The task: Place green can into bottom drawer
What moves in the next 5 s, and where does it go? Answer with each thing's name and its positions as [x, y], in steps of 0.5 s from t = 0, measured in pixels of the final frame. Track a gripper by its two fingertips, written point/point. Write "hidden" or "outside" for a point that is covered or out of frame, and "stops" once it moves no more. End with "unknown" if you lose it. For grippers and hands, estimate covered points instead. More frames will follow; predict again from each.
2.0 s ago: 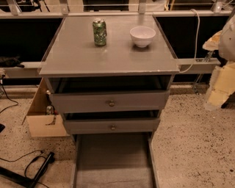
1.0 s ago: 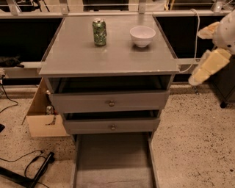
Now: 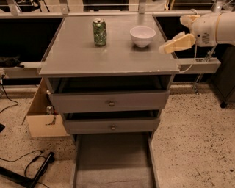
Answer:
green can: [100, 32] [100, 32] [100, 32] [100, 32] [100, 32] [100, 32] [100, 32] [100, 31] [100, 29] [99, 25] [99, 23]
robot gripper: [161, 50]/[181, 20] [158, 46]/[179, 17] [144, 38]/[163, 14] [130, 27]/[151, 6] [116, 21]/[137, 2] [102, 25]/[122, 8] [94, 30]/[115, 15] [92, 30]/[109, 18] [91, 23]/[99, 15] [90, 19]/[97, 12] [90, 17]/[98, 9]

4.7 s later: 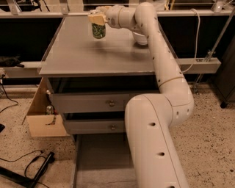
green can: [98, 24] [100, 23] [101, 22] [115, 7] hidden [130, 12] [134, 45] [135, 75] [124, 96] [121, 107] [117, 119]
robot gripper: [89, 18]/[97, 10] [91, 16]/[98, 9] [92, 15]/[100, 8] [105, 1]/[113, 0] outside outside [127, 32]/[142, 23] [129, 66]/[142, 57] [118, 90]/[131, 80] [115, 102]/[127, 92] [112, 114]/[123, 104]

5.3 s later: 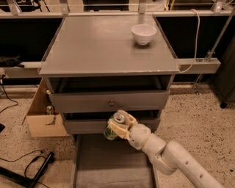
green can: [115, 126] [112, 134] [110, 138] [110, 140] [113, 147] [118, 151] [123, 154] [123, 155] [123, 156] [122, 157] [121, 159]
robot gripper: [109, 123]/[120, 112] [107, 131]/[115, 120] [105, 135]/[113, 124] [105, 139]/[112, 126] [106, 148]/[112, 135] [112, 151]/[117, 139] [117, 155]/[123, 143] [117, 156]/[122, 145] [117, 158]/[121, 146] [116, 159]/[120, 147] [115, 162]/[119, 149]

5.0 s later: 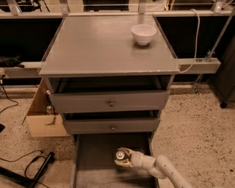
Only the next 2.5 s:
green can: [121, 159] [128, 174] [130, 181] [130, 183] [130, 182] [130, 181]
robot gripper: [115, 162]/[119, 149] [118, 169]/[123, 143] [118, 172]/[124, 141] [121, 174]/[124, 142] [129, 180]/[125, 145] [137, 186]/[125, 148]

